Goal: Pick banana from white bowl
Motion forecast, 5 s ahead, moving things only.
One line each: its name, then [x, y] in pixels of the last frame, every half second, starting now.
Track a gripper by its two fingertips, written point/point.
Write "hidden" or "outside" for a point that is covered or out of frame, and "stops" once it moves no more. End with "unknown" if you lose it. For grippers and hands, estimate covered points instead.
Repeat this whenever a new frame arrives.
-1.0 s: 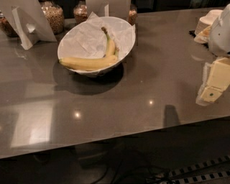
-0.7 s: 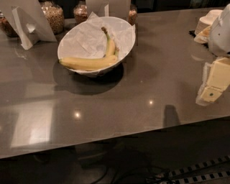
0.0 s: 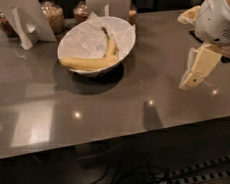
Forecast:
robot gripper: [179, 20]/[183, 88] [158, 5]/[162, 72] [137, 0]/[142, 58] [124, 0]/[131, 52] [115, 0]/[124, 49] [102, 0]/[115, 48] [94, 16]/[104, 44] [94, 34]/[99, 44] [95, 42]/[101, 54] [94, 45]/[103, 62] [92, 49]/[102, 66]

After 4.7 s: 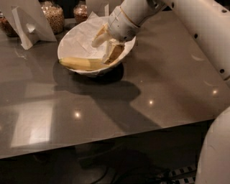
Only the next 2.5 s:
yellow banana: [89, 64] [89, 64] [89, 64] [89, 64] [89, 61] [90, 55]
robot gripper: [93, 46]/[104, 63] [91, 51]/[101, 68] [91, 56]/[99, 70] [91, 59]/[98, 70] [92, 56]/[99, 68] [92, 48]/[101, 59]

